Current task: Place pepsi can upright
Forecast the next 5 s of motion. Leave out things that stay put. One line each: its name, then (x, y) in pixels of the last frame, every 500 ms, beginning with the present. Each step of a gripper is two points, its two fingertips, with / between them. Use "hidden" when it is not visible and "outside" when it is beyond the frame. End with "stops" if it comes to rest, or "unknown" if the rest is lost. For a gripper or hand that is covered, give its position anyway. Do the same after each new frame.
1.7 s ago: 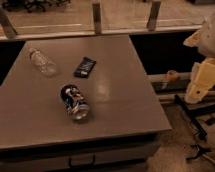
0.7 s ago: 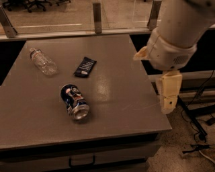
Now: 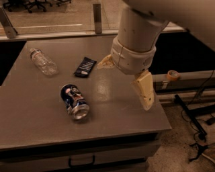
blue Pepsi can: (75, 102) (75, 102) (75, 102) (75, 102) (75, 102) (74, 102) (74, 102) (71, 95) (65, 76) (71, 74) (77, 73)
robot gripper with yellow fingers: (98, 67)/(146, 110) (87, 68)/(140, 106) (59, 77)/(120, 99) (32, 88)/(99, 92) (26, 98)/(90, 89) (39, 101)/(88, 92) (53, 104)/(86, 94) (58, 98)/(82, 90) (49, 76)/(78, 70) (55, 75)/(82, 68) (61, 73)/(86, 65)

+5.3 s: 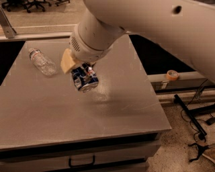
blue Pepsi can: (81, 72) (90, 67) (92, 65) (90, 64) (87, 67) (84, 69) (80, 72) (79, 78) (80, 82) (82, 84) (82, 85)
robot gripper with yellow fingers: (64, 73)/(88, 64) (72, 67)/(93, 57) (75, 64)/(94, 53) (74, 64)/(93, 52) (72, 66)/(90, 54) (70, 69)/(87, 55) (66, 73)/(83, 56) (66, 79)/(83, 63) (65, 86)/(85, 65) (63, 93)/(89, 63) (74, 100)/(104, 62)

